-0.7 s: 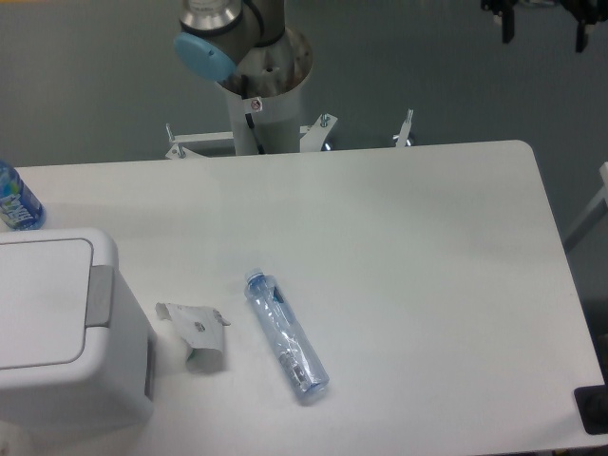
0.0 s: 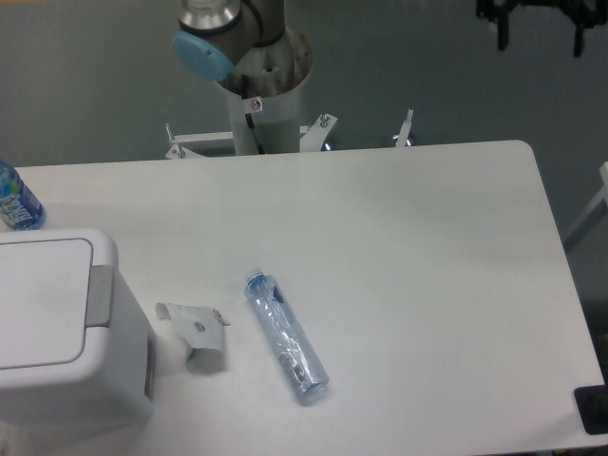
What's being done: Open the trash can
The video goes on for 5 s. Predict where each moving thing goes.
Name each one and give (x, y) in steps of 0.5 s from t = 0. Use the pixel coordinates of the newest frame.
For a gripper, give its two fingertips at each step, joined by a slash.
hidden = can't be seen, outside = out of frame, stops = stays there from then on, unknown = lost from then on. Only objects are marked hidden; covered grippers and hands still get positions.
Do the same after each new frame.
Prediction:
gripper: (576, 49)/(503, 48) (542, 114)/(464, 128) (436, 194)/(363, 209) (355, 258)/(281, 277) (267, 297)/(188, 312) (210, 302)/(132, 311) (195, 304)/(117, 312) stops

